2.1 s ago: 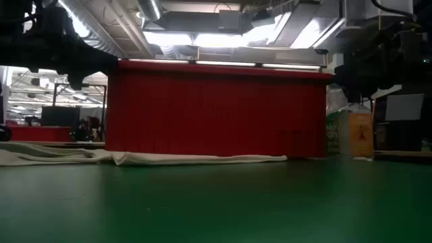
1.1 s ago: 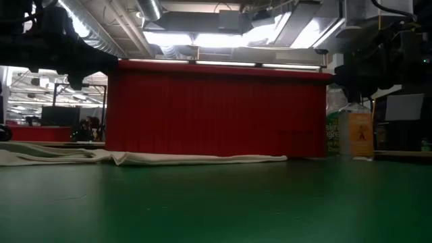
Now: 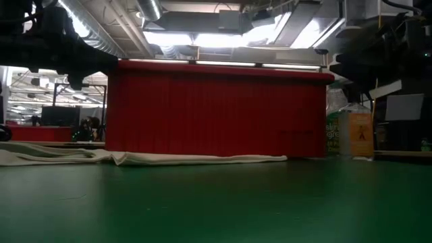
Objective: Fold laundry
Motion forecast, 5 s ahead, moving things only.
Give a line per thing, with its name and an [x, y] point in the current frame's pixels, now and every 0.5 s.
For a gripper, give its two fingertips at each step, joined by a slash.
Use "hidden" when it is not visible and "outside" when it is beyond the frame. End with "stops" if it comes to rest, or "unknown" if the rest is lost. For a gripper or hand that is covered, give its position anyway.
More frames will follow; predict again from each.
right gripper: [335, 57]/[329, 68] [336, 34]/[331, 51] [338, 14]/[333, 28] [322, 9]/[322, 18] [297, 11]/[300, 17] [276, 39]/[283, 43] [270, 73]/[279, 75] [265, 85]/[274, 88] [259, 85]/[268, 88] [257, 87]/[266, 90] [260, 95]/[267, 98]

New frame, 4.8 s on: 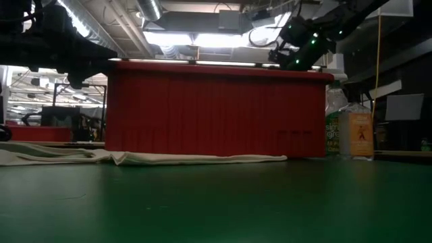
dark green cloth: hidden hidden [251, 88] [248, 69] [245, 62] [243, 57] [243, 57] [242, 56] [242, 56] [243, 50] [243, 44]
left gripper: [118, 54]/[116, 65] [119, 54]/[117, 65] [114, 25]/[114, 35] [122, 12]/[118, 20] [161, 26]/[152, 32] [188, 44]/[173, 50] [192, 57]/[174, 63] [191, 53]/[177, 57] [190, 49]/[180, 52] [187, 53]/[178, 55] [193, 58]/[187, 63]
right gripper: [261, 91]/[269, 94] [259, 101]/[263, 103] [242, 68]/[246, 70] [243, 32]/[248, 35] [243, 23]/[248, 26] [243, 18]/[248, 20] [243, 16]/[248, 19] [244, 13]/[248, 16] [244, 11]/[249, 13] outside outside

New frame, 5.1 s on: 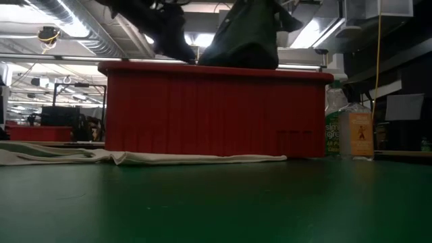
dark green cloth: [243, 44] [243, 44] [241, 43] [231, 36] [223, 28] [239, 50] [241, 67] [241, 71] [240, 76] stops
left gripper: [196, 58]/[192, 63] [210, 73]/[202, 80] [206, 67]/[201, 71] [197, 36]/[192, 39] outside outside [185, 54]/[180, 56] [184, 52]/[178, 55] [175, 47]/[172, 49] stops
right gripper: outside outside outside outside outside outside [243, 50]/[248, 53] [247, 47]/[258, 49] [279, 35]/[283, 35] [304, 40]/[308, 41] [324, 60]/[331, 58]

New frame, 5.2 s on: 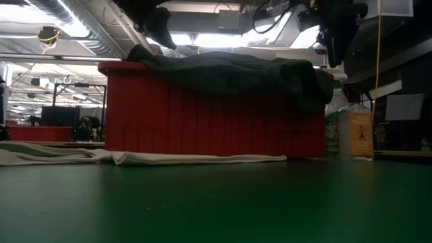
dark green cloth: [240, 76] [240, 76] [240, 76] [240, 76] [240, 76] [240, 76] [240, 73] [240, 64] [240, 58] stops
left gripper: [177, 47]/[173, 49] [177, 47]/[173, 49] [177, 47]/[173, 49] [177, 47]/[173, 49] [177, 47]/[173, 49] [177, 47]/[173, 49] [177, 40]/[174, 43] [177, 29]/[173, 32] [167, 31]/[162, 34] [159, 53]/[148, 55] [158, 61]/[149, 63]
right gripper: [332, 68]/[340, 65] [339, 67]/[344, 64] [345, 74]/[351, 72] [339, 78]/[347, 79] [327, 80]/[335, 84] [315, 82]/[323, 89] [313, 74]/[317, 79] [311, 45]/[315, 49] [311, 26]/[314, 30] stops

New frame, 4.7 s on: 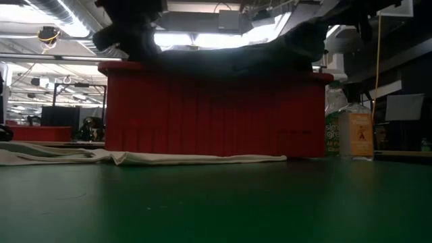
dark green cloth: [240, 57] [240, 57] [234, 58] [228, 58] [217, 64] [201, 74] [187, 80] [194, 78] [212, 91] [223, 133] [229, 173]
left gripper: [159, 61]/[146, 62] [158, 61]/[152, 63] [135, 52]/[130, 54] [112, 43]/[107, 45] outside outside outside outside outside outside outside
right gripper: [311, 24]/[314, 28] [311, 24]/[314, 28] [333, 34]/[336, 38] [354, 44]/[358, 48] outside outside outside outside outside outside outside

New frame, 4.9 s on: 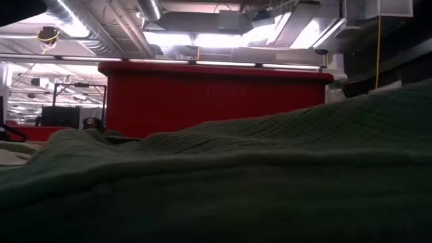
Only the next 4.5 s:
dark green cloth: [229, 172] [228, 175] [227, 178] [226, 179] [226, 179] [226, 179] [226, 179] [228, 178] [240, 172] [240, 172]
left gripper: outside outside [165, 92]/[161, 95] [170, 93]/[165, 96] [175, 94]/[170, 97] [176, 94]/[171, 97] [178, 94]/[172, 98] [180, 94]/[174, 98] [180, 94]/[175, 98] [204, 88]/[197, 94]
right gripper: outside outside [354, 72]/[366, 71] [354, 95]/[364, 94] [357, 132]/[371, 130] [363, 147]/[381, 147] [368, 146]/[377, 146] [378, 113]/[384, 113] outside outside

